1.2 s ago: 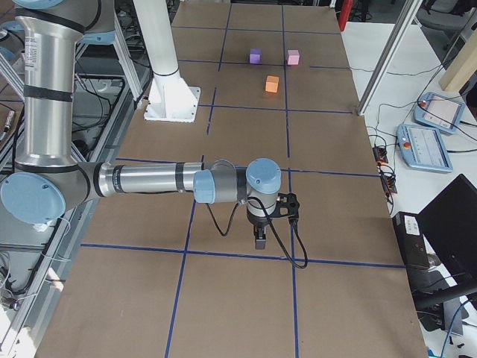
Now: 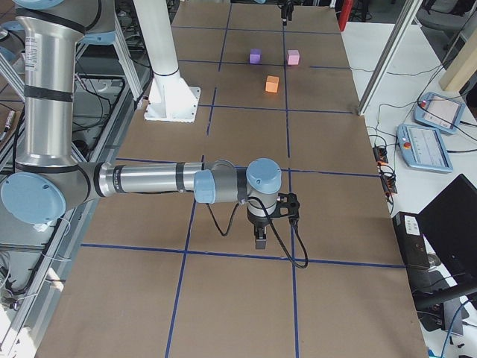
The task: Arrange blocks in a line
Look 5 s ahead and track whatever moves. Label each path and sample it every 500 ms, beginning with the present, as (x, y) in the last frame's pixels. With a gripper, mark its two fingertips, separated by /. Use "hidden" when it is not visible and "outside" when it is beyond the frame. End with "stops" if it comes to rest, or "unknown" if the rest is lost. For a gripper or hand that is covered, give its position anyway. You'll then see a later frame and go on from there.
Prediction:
orange block: (272, 84) (272, 84) (272, 84) (273, 85) (275, 79) (280, 66) (278, 61) stops
right gripper: (285, 25)/(290, 20) (280, 54)/(282, 48) (275, 80)/(275, 73) (271, 86)/(272, 78) (272, 83)/(273, 75) (276, 71)/(278, 63) (274, 65)/(276, 58) (274, 58)/(276, 51) (278, 44)/(280, 38) (282, 30)/(283, 26) outside

